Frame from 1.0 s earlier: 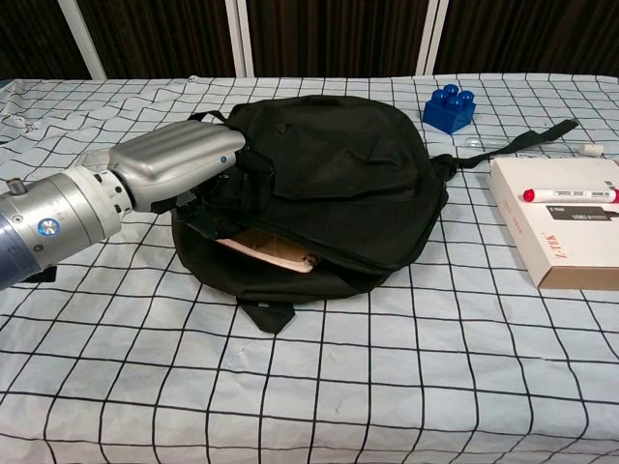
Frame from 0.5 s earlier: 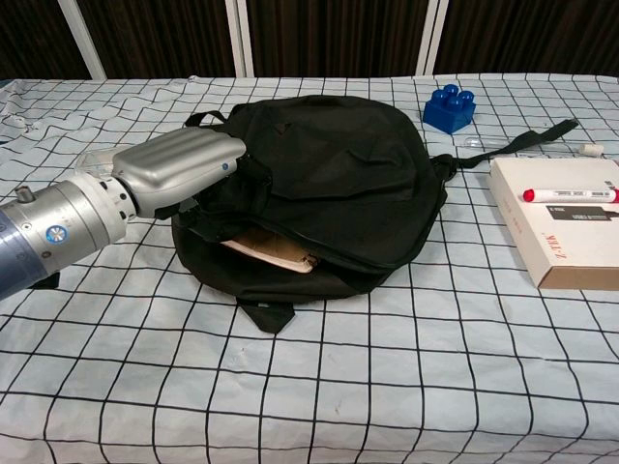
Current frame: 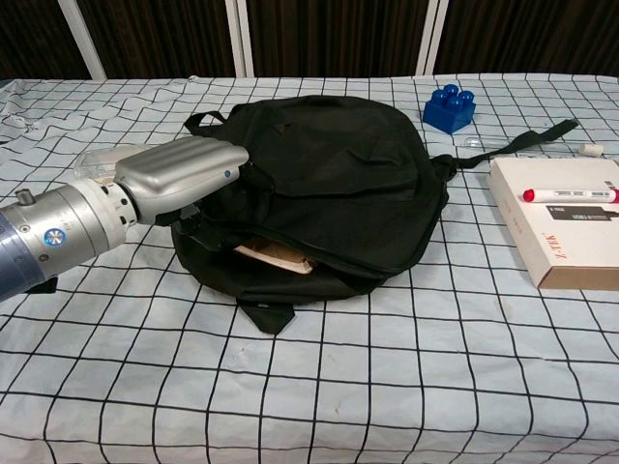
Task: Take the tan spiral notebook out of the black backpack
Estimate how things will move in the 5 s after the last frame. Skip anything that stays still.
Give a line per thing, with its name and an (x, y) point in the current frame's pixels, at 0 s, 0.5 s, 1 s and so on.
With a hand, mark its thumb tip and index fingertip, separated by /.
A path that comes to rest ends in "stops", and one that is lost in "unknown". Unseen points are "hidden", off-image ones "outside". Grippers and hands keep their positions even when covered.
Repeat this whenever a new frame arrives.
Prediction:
black backpack: (308, 198) (307, 193) (306, 170) (302, 170) (301, 171) (300, 166) (298, 162) (297, 160) (297, 160) (295, 157) (294, 156)
tan spiral notebook: (294, 214) (294, 214) (294, 214) (292, 214) (292, 214) (292, 214) (292, 214) (292, 214) (291, 214) (289, 209) (283, 202)
left robot hand: (250, 234)/(254, 224) (254, 184)/(264, 173) (232, 92)/(244, 77) (229, 86)/(240, 69) (229, 89)/(239, 71) (221, 80)/(234, 59) (219, 71)/(231, 48) (221, 63)/(234, 40) (225, 63)/(237, 40) (217, 57)/(230, 35) (212, 58)/(226, 35)
right robot hand: outside outside outside (500, 224)/(407, 112) (411, 233)/(332, 123) (374, 256)/(287, 166) (357, 256)/(273, 178) (340, 274)/(258, 198) (323, 272)/(244, 205) (315, 257)/(276, 229) (297, 232)/(281, 210)

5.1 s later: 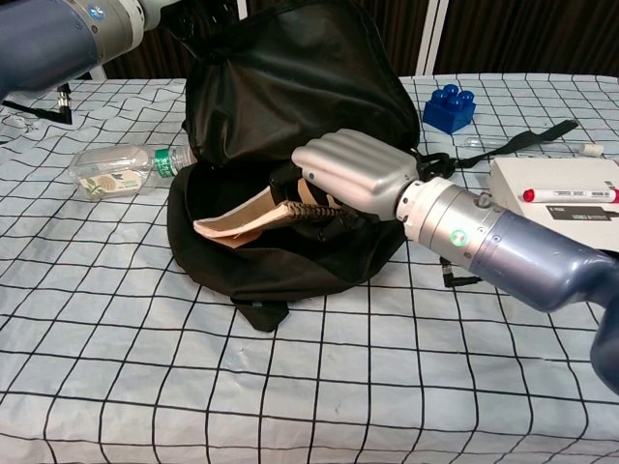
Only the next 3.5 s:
black backpack: (294, 156) (293, 157) (292, 164) (294, 177) (299, 198) stops
tan spiral notebook: (281, 200) (284, 181) (377, 126) (542, 17) (577, 4) (482, 29) (359, 97) (307, 162)
left robot hand: (212, 59)/(225, 36) (206, 69)/(221, 46) (204, 83)/(219, 60) (202, 104)/(226, 73) (157, 133)/(218, 65) (76, 125)/(155, 33) outside outside
right robot hand: (293, 227)/(280, 204) (315, 187)/(303, 141) (394, 121)/(387, 62) outside outside outside (389, 73)/(370, 50) (332, 160)/(301, 126)

